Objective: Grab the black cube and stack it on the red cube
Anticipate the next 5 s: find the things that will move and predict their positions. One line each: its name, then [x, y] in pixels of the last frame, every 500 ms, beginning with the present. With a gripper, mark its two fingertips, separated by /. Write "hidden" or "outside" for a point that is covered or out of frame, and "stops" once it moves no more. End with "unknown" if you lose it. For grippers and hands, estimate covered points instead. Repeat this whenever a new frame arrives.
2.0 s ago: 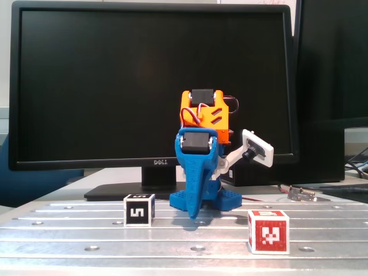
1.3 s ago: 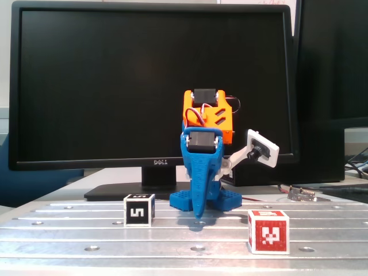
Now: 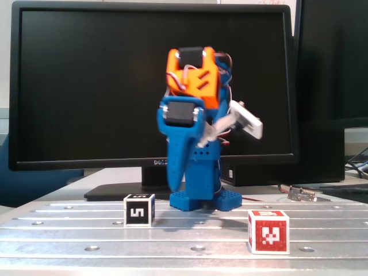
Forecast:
blue robot gripper: [174, 190]/[176, 187] [144, 177]/[147, 175] [130, 177]/[133, 175] [132, 187]/[136, 183] [133, 197]/[138, 192] [134, 207]/[139, 202] [135, 216]/[141, 211] [135, 217]/[141, 212] [136, 216]/[141, 212] stops

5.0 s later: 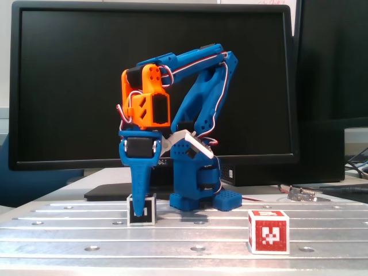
black cube with white markers: [141, 209] [143, 188] [164, 172] [235, 165] [271, 168] [270, 179] [269, 188] [269, 191] [269, 194] stops
blue robot gripper: [138, 215]/[142, 212] [141, 194]/[144, 191] [163, 177]/[166, 175] [236, 169]/[233, 168] [273, 173]/[265, 172] [271, 185]/[264, 182] [270, 194]/[263, 191] [270, 198]/[263, 194] [270, 201]/[263, 197] [273, 204]/[263, 199] [277, 201]/[262, 198]

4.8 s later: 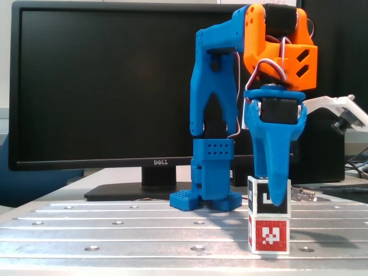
blue robot gripper: [277, 205]/[263, 200] [277, 195]/[260, 195] [268, 164]/[250, 167] [229, 154]/[220, 154] [185, 173]/[187, 170] [184, 191]/[186, 189] [187, 198]/[189, 195] [190, 204]/[191, 201] [193, 212]/[194, 208] [194, 215]/[195, 212] [194, 217]/[195, 214]

